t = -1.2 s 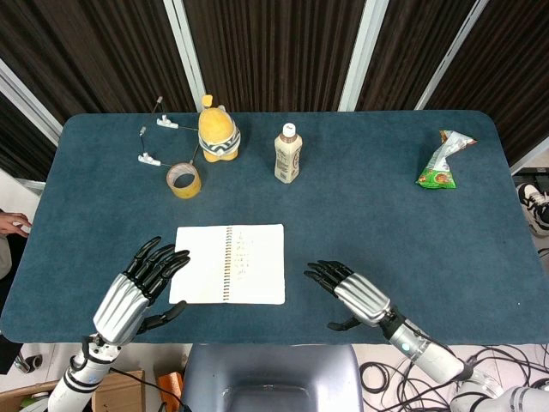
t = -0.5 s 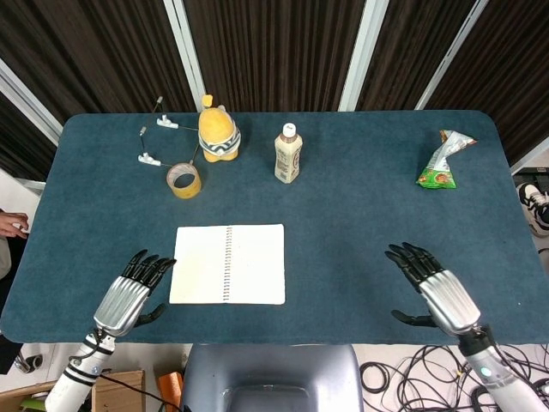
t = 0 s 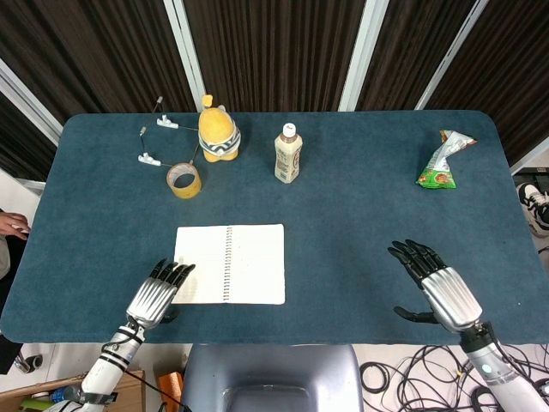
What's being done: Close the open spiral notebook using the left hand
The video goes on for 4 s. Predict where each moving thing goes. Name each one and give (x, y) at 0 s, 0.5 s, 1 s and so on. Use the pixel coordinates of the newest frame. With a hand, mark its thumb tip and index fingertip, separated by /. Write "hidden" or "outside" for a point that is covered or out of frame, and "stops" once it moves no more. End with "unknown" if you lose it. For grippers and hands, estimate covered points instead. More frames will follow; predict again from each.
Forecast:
spiral notebook: (227, 264) (228, 264) (230, 261) (234, 257) (232, 257) (229, 257) (239, 260) (244, 264) (244, 264)
left robot hand: (176, 314)/(195, 265) (179, 311)/(197, 264) (184, 301)/(197, 265) (189, 287)/(199, 263) (194, 278)/(200, 261) (201, 276)/(207, 264) (223, 282)/(241, 273) (244, 272)/(255, 238) (194, 263)/(191, 223)
right robot hand: (394, 308)/(388, 249) (396, 307)/(391, 248) (397, 308)/(393, 248) (399, 308)/(396, 247) (400, 307)/(397, 246) (403, 307)/(401, 246) (405, 308)/(404, 246) (406, 308)/(406, 247) (420, 305)/(424, 243)
human hand: (27, 238)/(30, 231) (16, 239)/(22, 236) (4, 229)/(11, 227) (5, 227)/(13, 228) (5, 224)/(12, 221) (12, 225)/(23, 221) (18, 226)/(31, 220) (19, 229)/(32, 220) (20, 231)/(31, 223)

